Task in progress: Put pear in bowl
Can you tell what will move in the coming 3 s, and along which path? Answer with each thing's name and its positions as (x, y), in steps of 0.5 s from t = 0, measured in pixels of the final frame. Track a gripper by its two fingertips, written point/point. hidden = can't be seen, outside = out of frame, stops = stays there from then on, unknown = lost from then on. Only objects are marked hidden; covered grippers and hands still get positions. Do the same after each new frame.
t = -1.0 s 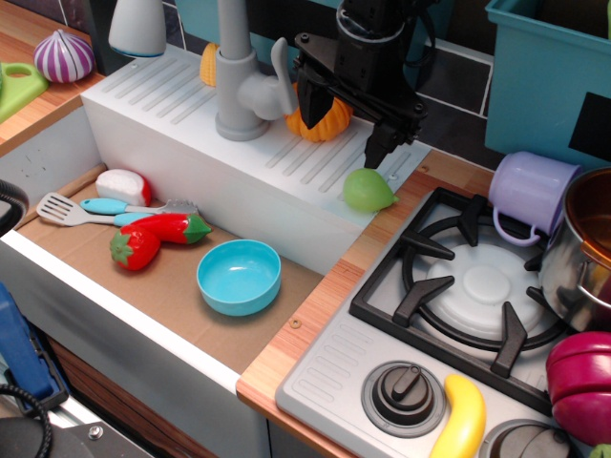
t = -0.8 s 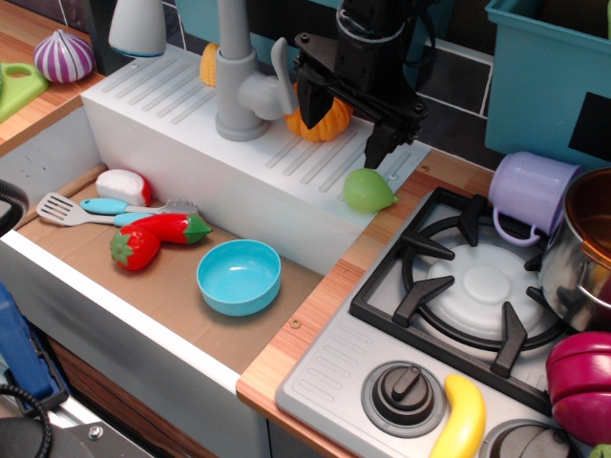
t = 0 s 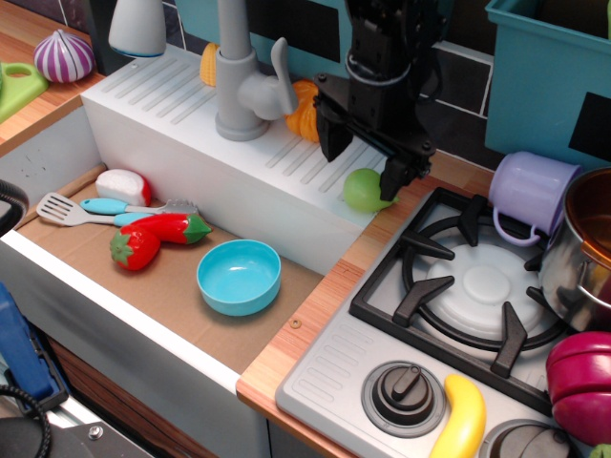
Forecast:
green toy pear: (368, 191) (368, 191) (365, 192) (340, 198) (281, 200) (238, 206) (231, 224)
black robot gripper: (330, 160)/(387, 200) (334, 184)/(383, 221) (334, 195)/(376, 224) (307, 199)/(351, 232) (248, 200)/(292, 234) (206, 207)/(250, 239) (200, 225)/(242, 258)

